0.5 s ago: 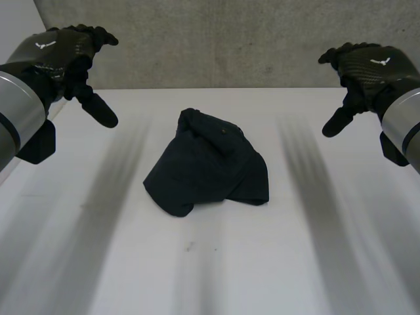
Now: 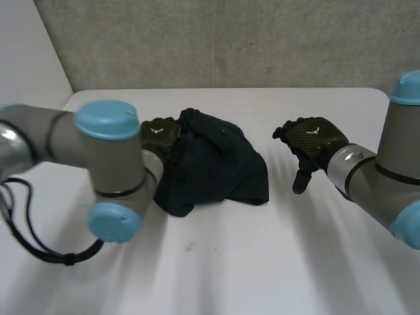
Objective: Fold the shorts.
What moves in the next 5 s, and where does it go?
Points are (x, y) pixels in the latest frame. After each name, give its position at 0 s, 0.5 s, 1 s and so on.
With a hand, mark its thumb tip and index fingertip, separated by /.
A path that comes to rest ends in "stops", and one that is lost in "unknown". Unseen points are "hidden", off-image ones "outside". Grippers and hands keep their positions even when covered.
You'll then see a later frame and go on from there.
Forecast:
dark shorts: (207, 164) (209, 140) (211, 115) (213, 113) (211, 199) (232, 224) (248, 227) (244, 231) (229, 212) (209, 154) (204, 160)
left black-gloved robot hand: (172, 173)/(181, 129) (156, 131)/(164, 95) (139, 89)/(148, 61) (128, 71)/(136, 46) (136, 148)/(146, 104) (124, 203)/(138, 139) (150, 254)/(168, 177) (198, 266)/(209, 202) (183, 207)/(190, 169) (155, 102)/(168, 75) (152, 87)/(160, 69)
right black-gloved robot hand: (298, 190)/(274, 136) (293, 139)/(273, 96) (288, 87)/(271, 55) (279, 67)/(265, 40) (254, 170)/(239, 124) (279, 181)/(260, 126) (296, 162)/(266, 108) (280, 163)/(253, 129) (266, 145)/(251, 133) (296, 62)/(283, 45) (275, 72)/(262, 56)

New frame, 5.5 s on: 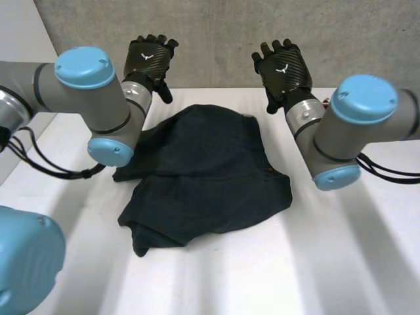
dark shorts: (202, 176) (201, 175) (197, 173) (196, 171) (194, 173) (191, 174) (191, 173) (194, 187) (204, 208) (210, 213) (212, 212)
left black-gloved robot hand: (169, 100)/(176, 43) (148, 186)/(160, 141) (140, 226)/(147, 191) (138, 236)/(144, 206) (131, 224)/(138, 193) (123, 220)/(134, 197) (130, 235)/(139, 211) (110, 210)/(118, 185) (109, 205)/(122, 175) (115, 261)/(131, 215) (127, 247)/(140, 216)
right black-gloved robot hand: (271, 110)/(255, 55) (293, 185)/(270, 137) (274, 205)/(258, 168) (274, 197)/(262, 172) (274, 209)/(261, 177) (270, 190)/(259, 170) (273, 192)/(261, 172) (288, 186)/(275, 162) (285, 201)/(270, 177) (284, 214)/(269, 191) (285, 223)/(271, 202)

